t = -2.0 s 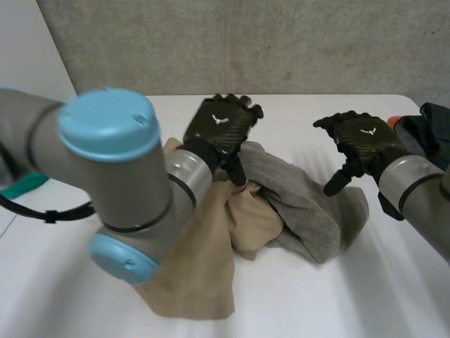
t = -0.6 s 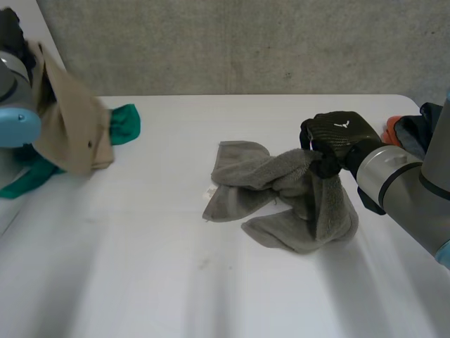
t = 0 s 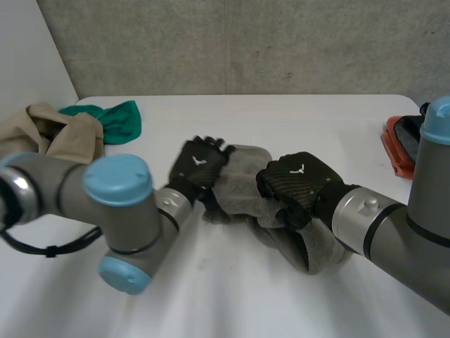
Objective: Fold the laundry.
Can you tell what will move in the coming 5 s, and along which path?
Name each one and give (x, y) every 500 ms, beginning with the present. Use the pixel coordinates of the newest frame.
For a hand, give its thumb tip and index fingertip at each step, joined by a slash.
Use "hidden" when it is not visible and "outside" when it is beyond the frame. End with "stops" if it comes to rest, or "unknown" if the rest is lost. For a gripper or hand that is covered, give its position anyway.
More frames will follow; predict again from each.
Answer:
grey towel: (274, 208) (271, 203) (253, 195) (255, 215) (256, 216) (251, 154) (243, 110) (240, 185) (241, 185) (248, 180) (267, 161)
left robot hand: (219, 218)/(233, 149) (204, 166)/(214, 133) (191, 158)/(201, 119) (177, 210)/(192, 144) (157, 233)/(168, 173) (150, 147)/(160, 108) (137, 86)/(141, 70) (142, 185)/(150, 160) (133, 209)/(147, 171) (133, 227)/(149, 179) (157, 218)/(165, 170)
right robot hand: (281, 217)/(262, 194) (302, 181)/(288, 159) (307, 176)/(286, 149) (323, 221)/(284, 168) (315, 205)/(286, 177) (327, 132)/(317, 120) (346, 100)/(338, 86) (322, 214)/(308, 196) (328, 205)/(313, 189) (329, 181)/(314, 164) (325, 110)/(311, 89)

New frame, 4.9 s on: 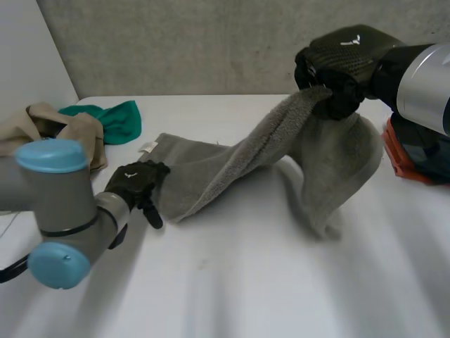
grey towel: (267, 158) (267, 173) (245, 64) (230, 88) (225, 176) (229, 175) (232, 172) (234, 172) (246, 185) (262, 134) (250, 85)
left robot hand: (158, 226)/(168, 171) (152, 187)/(154, 163) (111, 61)/(114, 48) (111, 94)/(117, 73) (127, 221)/(139, 179) (122, 228)/(138, 195) (126, 210)/(142, 181) (128, 199)/(143, 171) (115, 203)/(129, 181) (96, 223)/(108, 201) outside
right robot hand: (320, 110)/(305, 89) (343, 111)/(335, 89) (359, 56)/(352, 38) (353, 108)/(344, 90) (337, 208)/(323, 187) (338, 209)/(325, 188) (341, 209)/(328, 188) (342, 209)/(329, 187) (364, 224)/(344, 203) (406, 152)/(386, 136) (390, 88)/(382, 75)

